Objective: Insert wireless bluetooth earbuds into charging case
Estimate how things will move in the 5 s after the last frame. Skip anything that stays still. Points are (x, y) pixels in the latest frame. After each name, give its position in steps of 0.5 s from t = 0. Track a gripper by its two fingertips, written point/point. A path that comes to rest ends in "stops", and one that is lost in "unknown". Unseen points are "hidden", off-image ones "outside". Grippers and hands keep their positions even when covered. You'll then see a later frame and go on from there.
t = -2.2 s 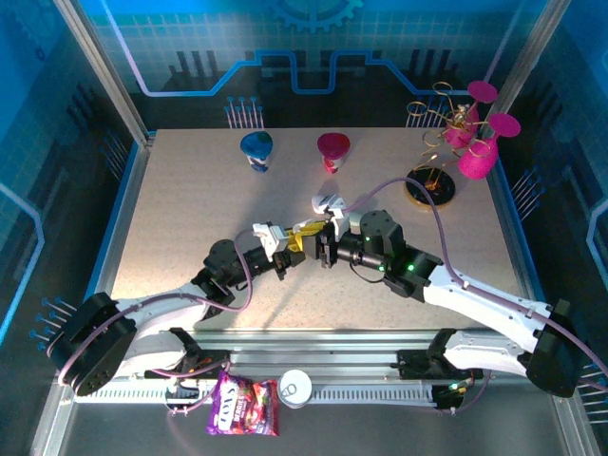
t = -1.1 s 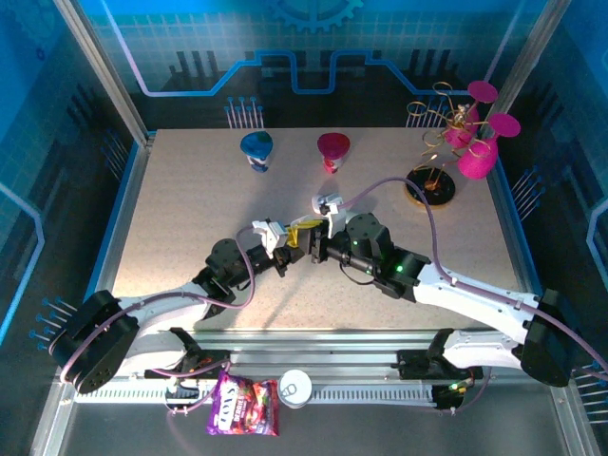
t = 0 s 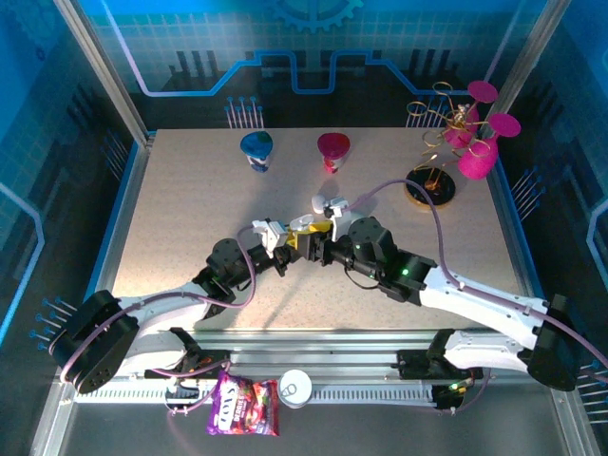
robot's right gripper: (298, 232)/(311, 228) (307, 229)/(329, 222) (305, 230)/(326, 224) (301, 233)/(321, 227) (307, 228)/(325, 223) (301, 232)/(319, 227) (304, 230)/(324, 222) stops

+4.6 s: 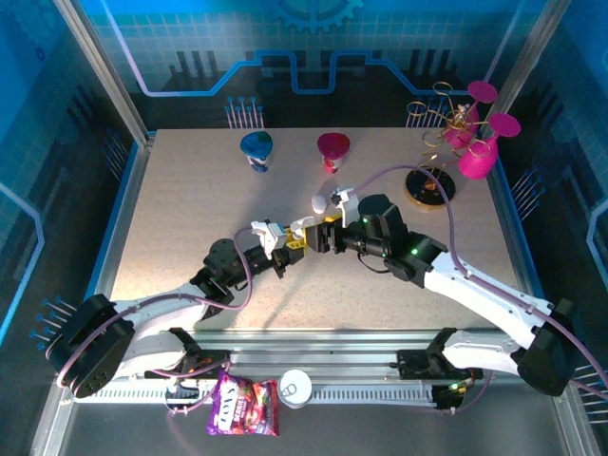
white charging case: (304, 226) (304, 226) (303, 226) (303, 227) (302, 227) (303, 228) (304, 229) (306, 232) (308, 237) (314, 247) (316, 251)
white earbud: (298, 231) (298, 231) (298, 231) (298, 232) (297, 232) (297, 233) (299, 234) (300, 236) (303, 240) (308, 248) (311, 252)
robot's left gripper: (306, 232)/(310, 238) (307, 231)/(310, 237) (307, 232)/(311, 238) (306, 232)/(310, 238) (306, 232)/(309, 238) (307, 232)/(310, 239) (307, 234)/(311, 240) (310, 236)/(313, 243) (312, 240)/(315, 247) (319, 252)/(320, 260) (321, 254)/(321, 261)
robot's right gripper: (306, 228)/(324, 223) (307, 232)/(327, 225) (306, 233)/(324, 227) (303, 228)/(322, 223) (307, 227)/(325, 220) (302, 226)/(322, 219) (306, 230)/(326, 223) (304, 230)/(324, 222) (309, 235)/(327, 228) (311, 235)/(329, 226) (313, 245)/(331, 235)

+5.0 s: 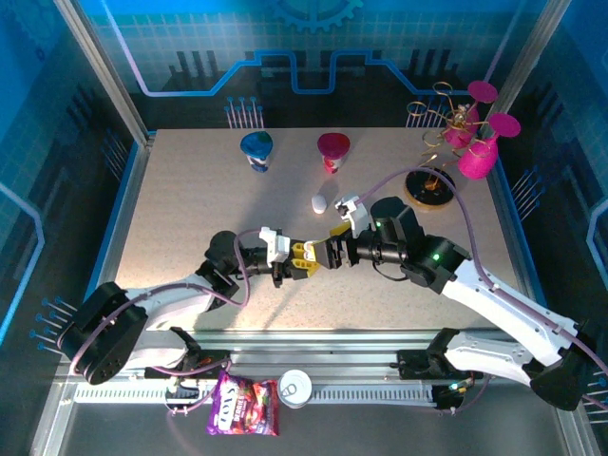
white charging case: (316, 251) (317, 252) (317, 253) (317, 253) (317, 252) (316, 250) (315, 248) (313, 244) (312, 239) stops
white earbud: (311, 252) (311, 253) (312, 254) (313, 256) hidden hidden hidden hidden (307, 241) stops
robot's left gripper: (321, 254)/(321, 261) (321, 253)/(321, 261) (321, 253)/(321, 261) (321, 253)/(321, 261) (321, 251)/(321, 258) (321, 250)/(321, 258) (318, 246)/(319, 253) (317, 244)/(318, 251) stops
robot's right gripper: (313, 245)/(331, 235) (314, 242)/(332, 232) (320, 229)/(339, 224) (321, 242)/(340, 237) (323, 251)/(341, 245) (318, 243)/(334, 236) (318, 250)/(335, 242) (320, 249)/(338, 240) (323, 231)/(342, 222) (326, 225)/(342, 216) (320, 234)/(328, 230)

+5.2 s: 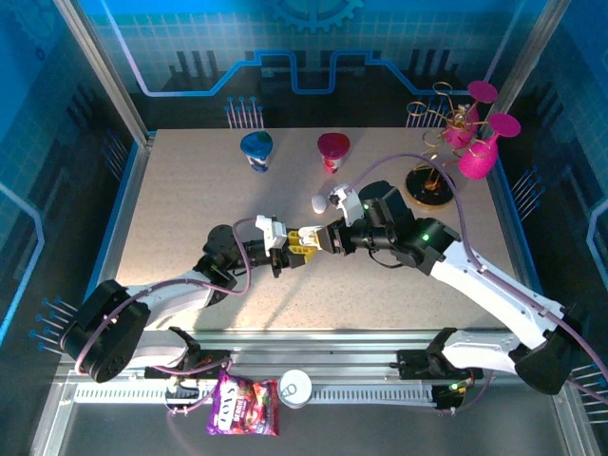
robot's right gripper: (318, 234)/(326, 230) (322, 232)/(328, 230) (324, 230)/(332, 227) (314, 233)/(322, 231) (317, 234)/(320, 233) (321, 235)/(330, 234) (309, 231)/(326, 228) (323, 232)/(338, 231) (322, 239)/(338, 237) (304, 240)/(313, 237) (301, 240)/(307, 239)

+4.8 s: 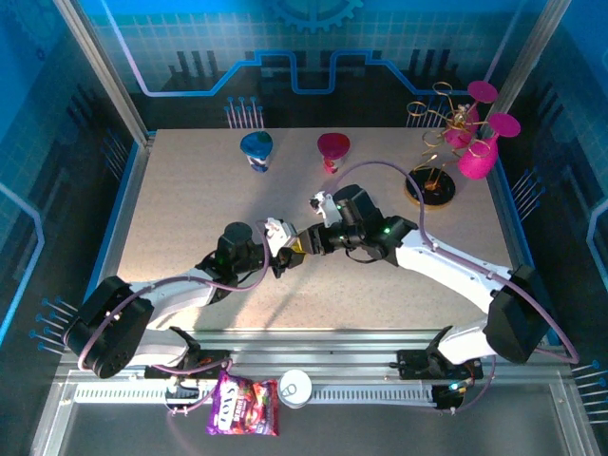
robot's right gripper: (300, 240)/(308, 238) (302, 241)/(307, 239) (309, 230)/(314, 229) (324, 228)/(329, 227) (324, 230)/(328, 229) (322, 232)/(327, 231) (323, 232)/(328, 231) (321, 234)/(326, 232) (320, 234)/(326, 232) (319, 235)/(324, 233) (311, 234)/(326, 229)

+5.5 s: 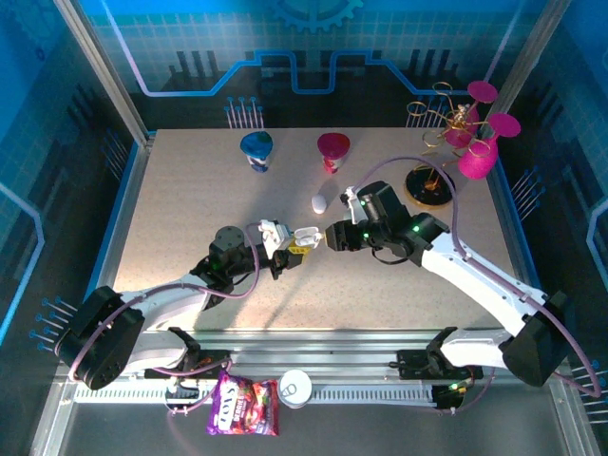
robot's right gripper: (329, 235)/(343, 233) (323, 234)/(336, 232) (320, 233)/(334, 232) (315, 228)/(330, 225) (311, 233)/(317, 232) (307, 236)/(312, 233) (314, 238)/(321, 233) (315, 230)/(324, 225) (324, 229)/(331, 228) (319, 236)/(327, 234) (323, 235)/(334, 232)

